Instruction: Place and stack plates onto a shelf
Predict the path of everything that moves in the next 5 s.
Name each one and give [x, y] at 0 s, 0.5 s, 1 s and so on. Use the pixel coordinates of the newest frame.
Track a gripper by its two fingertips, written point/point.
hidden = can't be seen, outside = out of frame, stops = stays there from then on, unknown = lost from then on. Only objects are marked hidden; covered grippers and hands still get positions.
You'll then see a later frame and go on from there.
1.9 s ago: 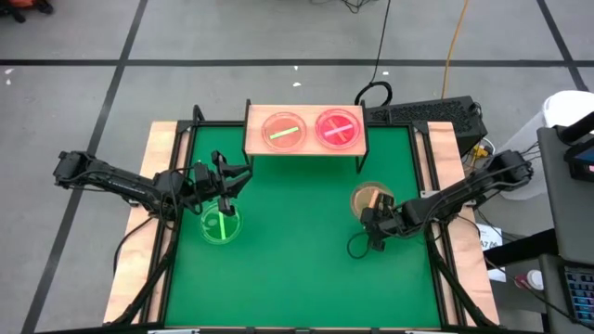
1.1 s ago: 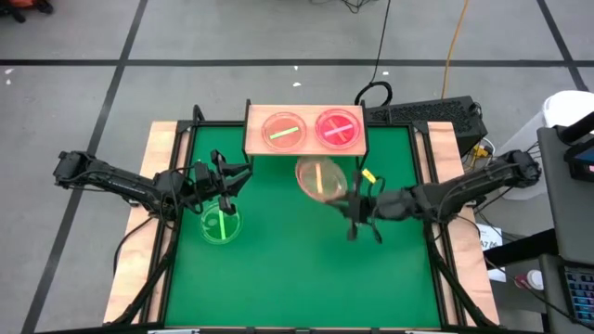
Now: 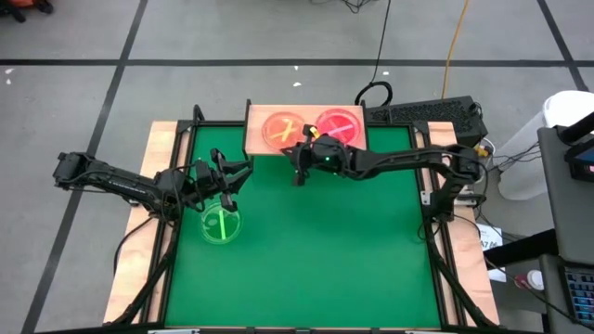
robot's left gripper: [251, 162]/[253, 170] [251, 162]/[253, 170] [256, 166]/[258, 173] [271, 176]/[273, 183] [266, 189]/[269, 196] [242, 203]/[244, 209] [231, 199]/[234, 205] [232, 197]/[234, 202] [234, 202]/[235, 208] stops
robot's right gripper: [281, 148]/[281, 148] [281, 150]/[282, 144] [296, 162]/[297, 153] [328, 183]/[330, 174] [350, 188]/[352, 180] stops

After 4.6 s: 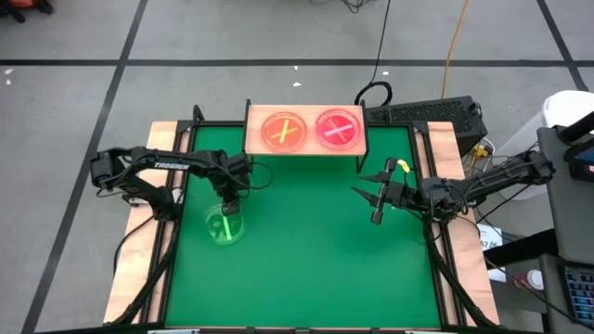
translucent green plate: [226, 225] [225, 225] [225, 226] [223, 220] [220, 208] [221, 209] [223, 211] [223, 211] [224, 215] [241, 218] [273, 190]
robot's left gripper: [236, 202]/[237, 207] [236, 204]/[236, 209] [236, 202]/[236, 207] [234, 203]/[234, 209] [236, 201]/[236, 207] [239, 199]/[239, 204] [240, 193]/[240, 199] [240, 194]/[239, 199] [239, 196]/[238, 201] [241, 201]/[241, 201] [269, 170]/[269, 170]

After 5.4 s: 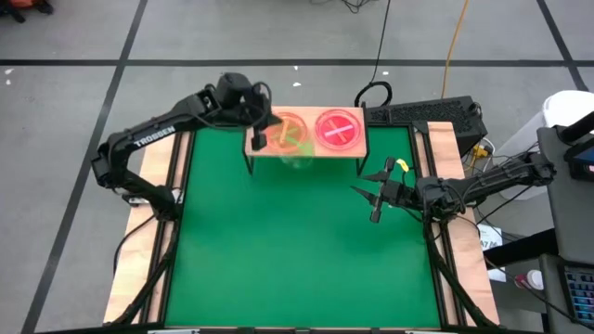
translucent green plate: [296, 146] [292, 140] [288, 135] stops
robot's left gripper: [282, 123]/[282, 123] [274, 104]/[275, 105] [272, 102]/[273, 105] [268, 100]/[269, 105] [242, 132]/[243, 137] [240, 161]/[240, 166] [241, 174]/[241, 178] stops
robot's right gripper: [351, 186]/[353, 178] [351, 187]/[353, 178] [351, 187]/[353, 178] [351, 187]/[353, 178] [378, 180]/[380, 172] [381, 186]/[383, 178] [376, 191]/[377, 183] stops

